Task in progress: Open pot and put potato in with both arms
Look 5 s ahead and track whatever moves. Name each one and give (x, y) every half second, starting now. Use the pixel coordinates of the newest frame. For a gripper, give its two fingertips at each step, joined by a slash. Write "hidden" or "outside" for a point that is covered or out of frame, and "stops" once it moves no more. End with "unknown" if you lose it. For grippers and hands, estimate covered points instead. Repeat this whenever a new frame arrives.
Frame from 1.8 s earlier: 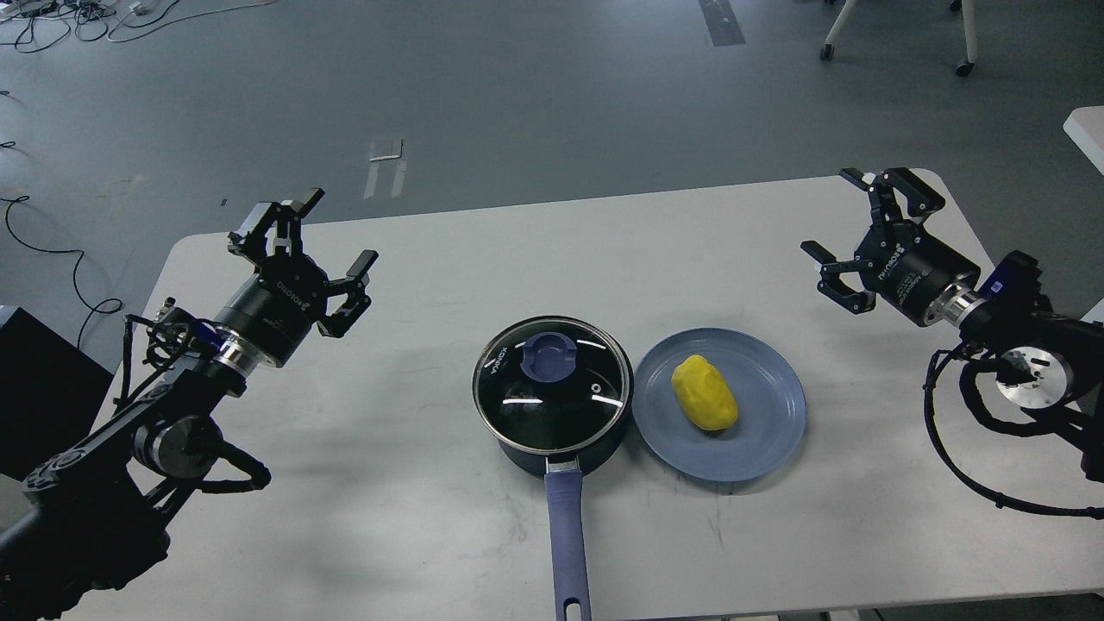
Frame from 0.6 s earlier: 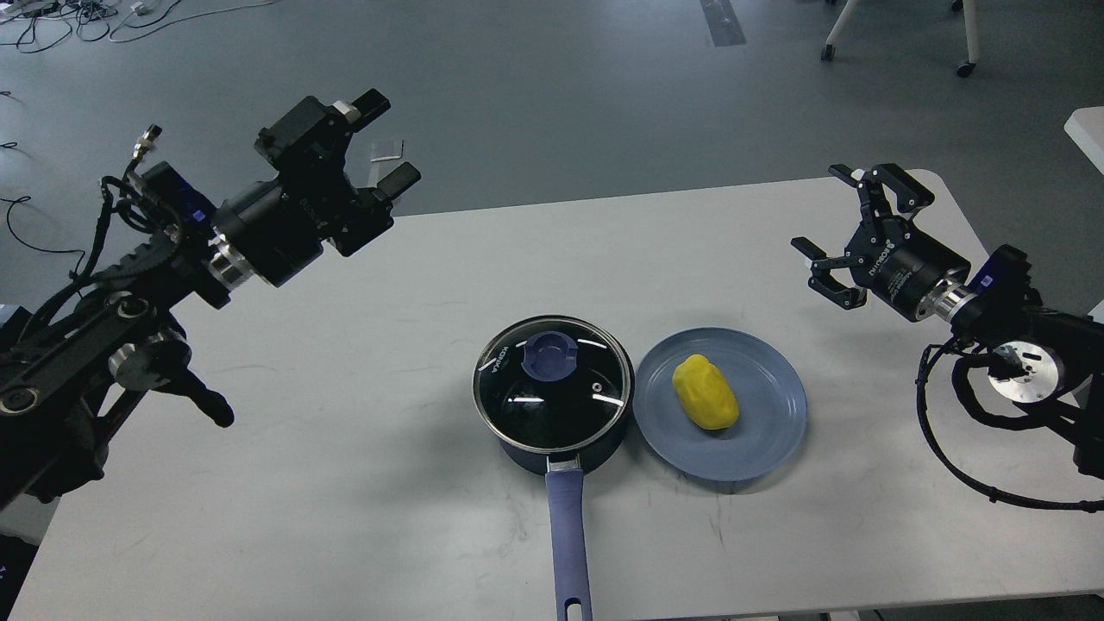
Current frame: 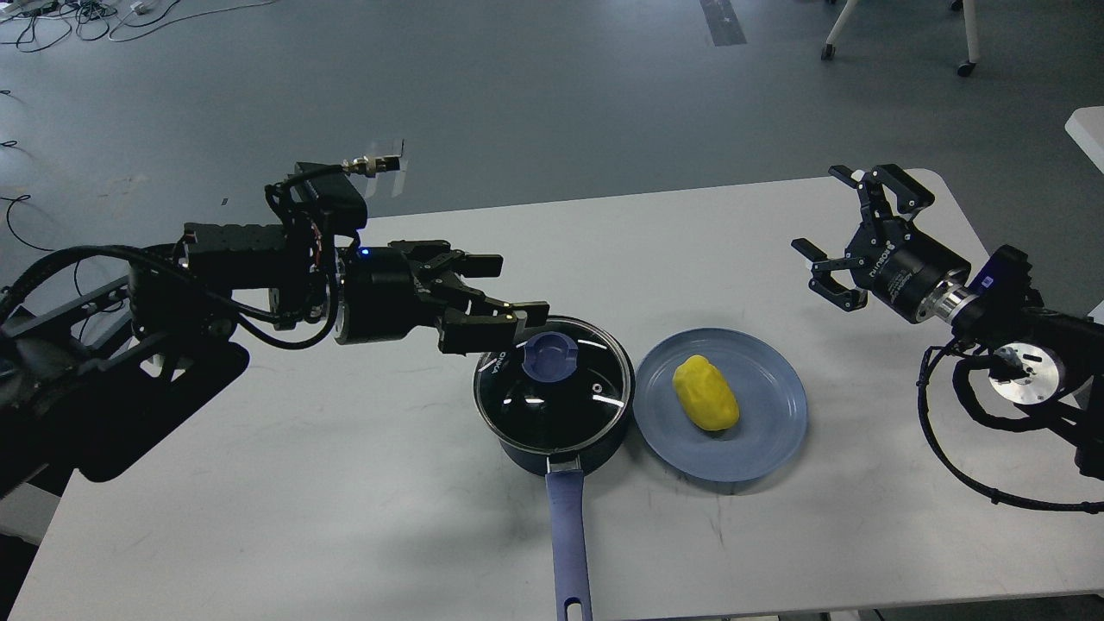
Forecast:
glass lid with blue knob: (552, 381) (552, 381) (552, 381) (542, 371) (515, 344) (489, 316) (395, 354) (290, 416) (298, 436) (301, 447) (300, 448)
robot's left gripper: (553, 322)/(513, 277) (548, 369)/(512, 316) (571, 386)/(535, 332) (575, 395)/(540, 343) (579, 389)/(560, 359) (561, 334)/(542, 300) (342, 356)/(315, 328) (310, 428)/(282, 405) (318, 447)/(283, 423) (321, 398)/(272, 379) (233, 69)/(266, 144)
robot's right gripper: (831, 170)/(793, 238) (834, 172)/(797, 240) (834, 174)/(798, 241) (834, 175)/(798, 243) (833, 179)/(797, 247) (831, 180)/(795, 248) (830, 176)/(794, 244) (830, 176)/(795, 244) (831, 179)/(796, 247) (835, 163)/(802, 233) (726, 172)/(762, 207)

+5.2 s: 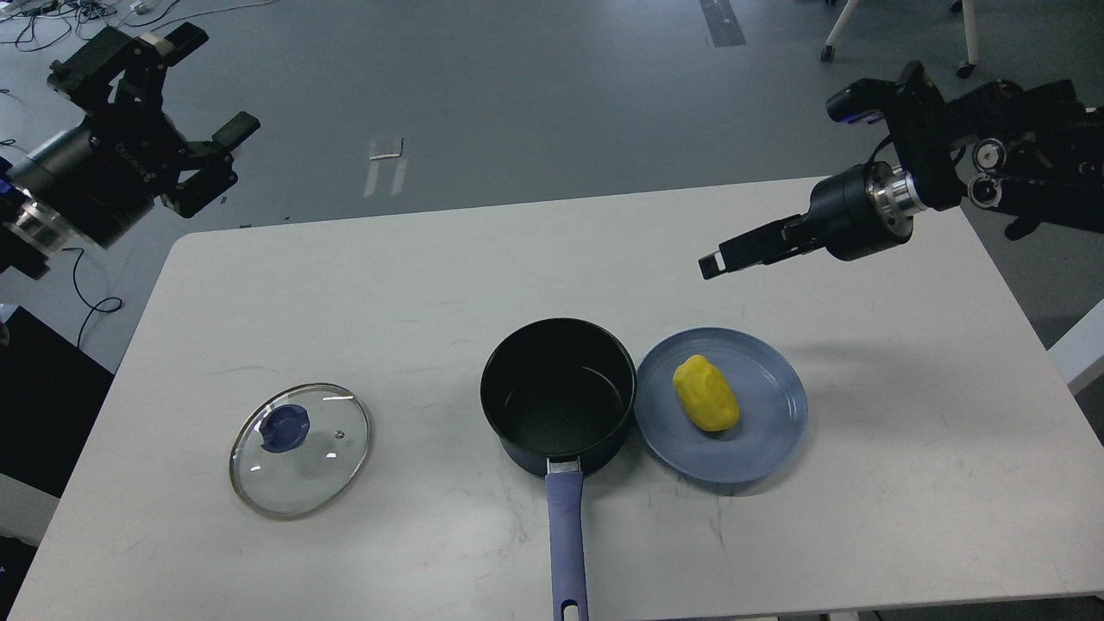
yellow potato: (706, 393) (706, 393) (706, 393) (704, 382) (701, 354) (637, 312) (530, 359) (552, 370) (536, 385) (532, 412) (549, 429)
robot's left gripper: (192, 22)/(250, 107) (160, 20)/(235, 106) (154, 17)/(230, 103) (143, 11)/(224, 97) (145, 13)/(226, 99) (145, 10)/(228, 96) (144, 9)/(227, 95) (147, 14)/(229, 100) (149, 18)/(230, 104) (174, 42)/(250, 124) (219, 90)/(288, 163)
robot's right gripper: (703, 262)/(753, 257) (698, 383)/(740, 340) (703, 419)/(741, 375) (697, 425)/(720, 399) (712, 408)/(723, 395) (610, 324)/(625, 312) (522, 386)/(541, 372) (542, 398)/(580, 372) (536, 386)/(585, 354) (612, 131)/(650, 169) (793, 78)/(758, 155)

